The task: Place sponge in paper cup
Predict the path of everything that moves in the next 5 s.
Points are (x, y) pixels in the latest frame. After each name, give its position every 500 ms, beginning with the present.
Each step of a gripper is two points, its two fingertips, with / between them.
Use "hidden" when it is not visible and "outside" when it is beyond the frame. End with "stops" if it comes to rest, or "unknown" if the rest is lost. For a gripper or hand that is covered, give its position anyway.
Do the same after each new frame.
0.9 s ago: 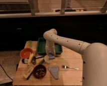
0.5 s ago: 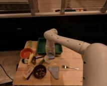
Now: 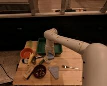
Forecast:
blue sponge: (51, 56) (49, 57) (48, 58) (47, 58) stops
robot's right gripper: (49, 56)/(48, 56) (48, 58)/(47, 58) (47, 58)/(46, 58) (49, 59)/(43, 59) (52, 58)/(40, 58) (52, 58)/(40, 58) (53, 57)/(41, 57) (53, 55)/(41, 55) (51, 53)/(39, 54) stops

